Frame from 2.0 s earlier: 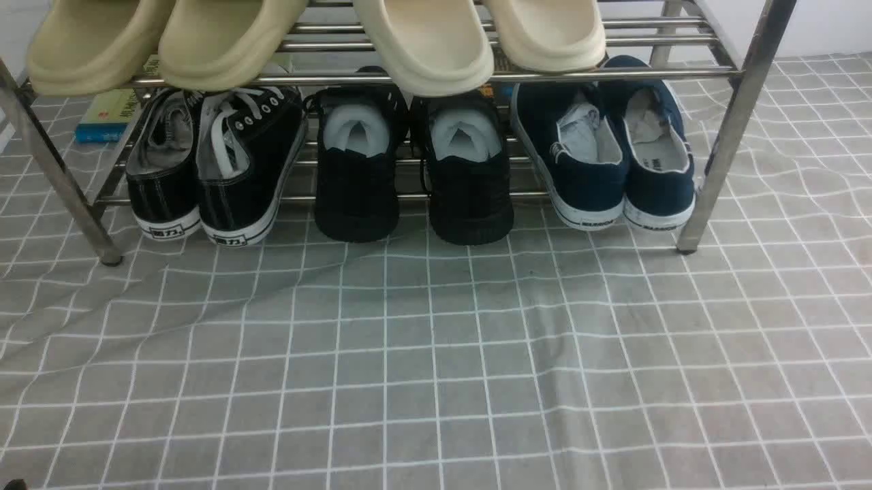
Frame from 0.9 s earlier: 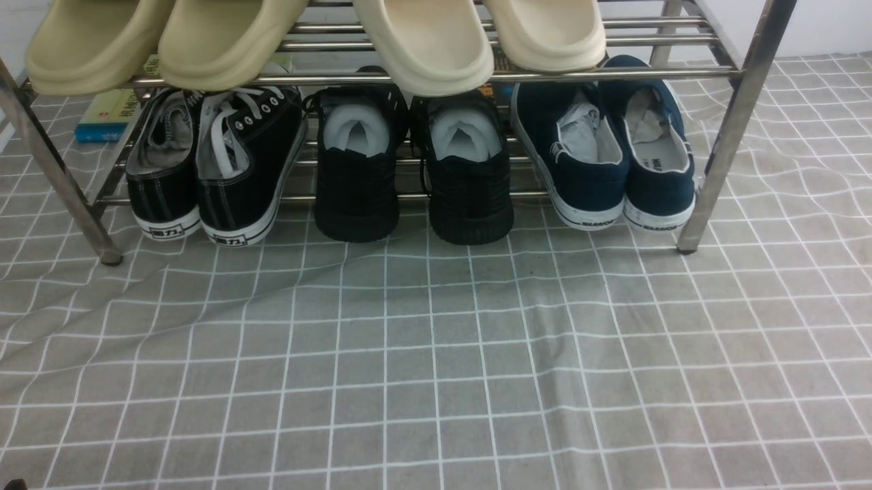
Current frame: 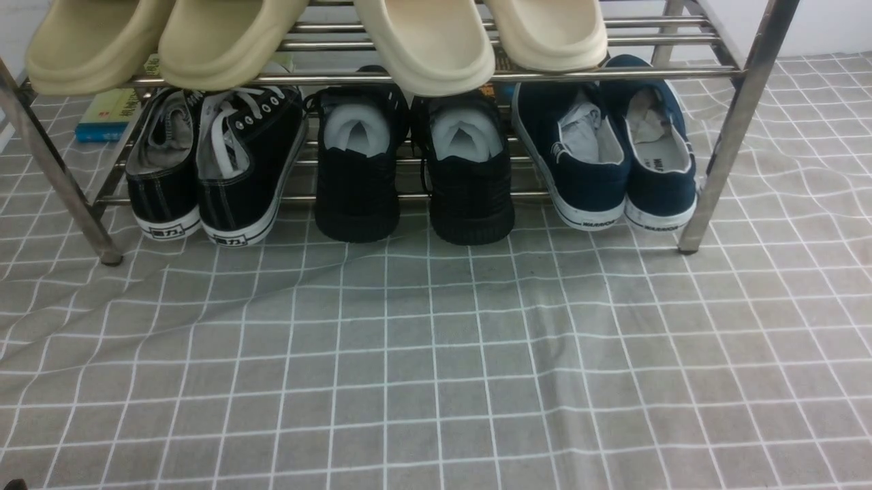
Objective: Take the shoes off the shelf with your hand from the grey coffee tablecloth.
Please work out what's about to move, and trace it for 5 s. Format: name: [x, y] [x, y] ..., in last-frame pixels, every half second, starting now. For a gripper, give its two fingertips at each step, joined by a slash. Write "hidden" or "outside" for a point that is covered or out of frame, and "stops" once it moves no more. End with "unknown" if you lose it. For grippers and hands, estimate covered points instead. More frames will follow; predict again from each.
navy slip-on shoe: [570, 148] [570, 148] [570, 148] [570, 148] [580, 151] [597, 155] [689, 147] [745, 259] [635, 328] [559, 361] [534, 336]
robot's right gripper: outside [856, 331]/[860, 331] [622, 223]/[650, 211] [552, 170]/[593, 143] [560, 183]/[577, 170] [601, 170]/[605, 167] [693, 126]/[699, 122] [765, 255]/[770, 251] [617, 393]/[621, 388] [544, 375]/[549, 370] [519, 351]/[526, 346]

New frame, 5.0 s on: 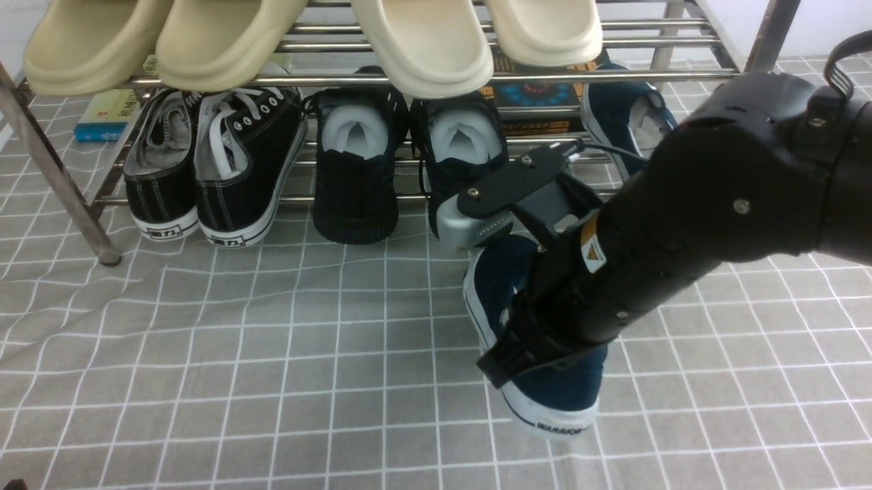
navy slip-on shoe: [534, 336] [515, 377] stops
navy slip-on shoe: [643, 150] [643, 150] [643, 150] [646, 152] [676, 212] [643, 318] [639, 328] [612, 351] stops
robot's right gripper: [519, 351]/[526, 346] [494, 343]/[542, 310] [610, 173]/[664, 155] [623, 201]/[656, 183] [671, 247]/[675, 245] [624, 355]/[628, 352] [609, 362]/[614, 360] [593, 390]/[624, 377] [680, 256]/[681, 256] outside [764, 292]/[766, 291]

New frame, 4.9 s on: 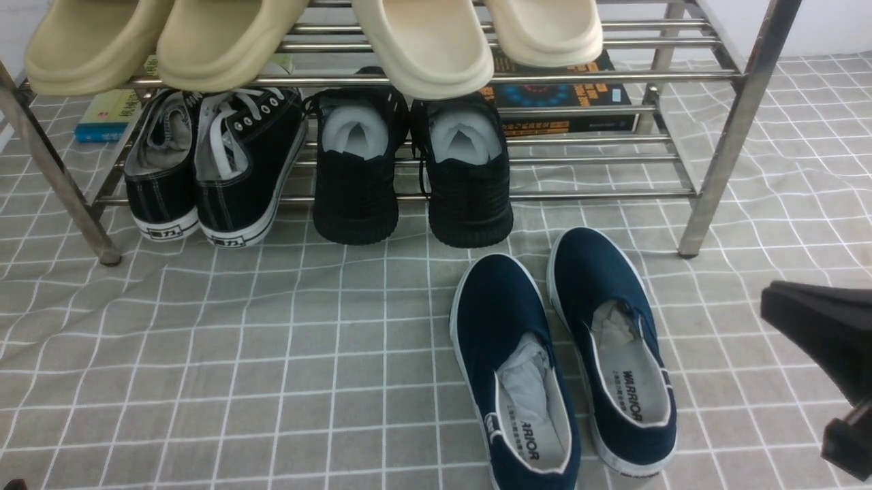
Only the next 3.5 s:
robot's right gripper: [766, 304]/[767, 303] [764, 286]/[767, 284] [798, 307]/[802, 304] outside outside outside stops

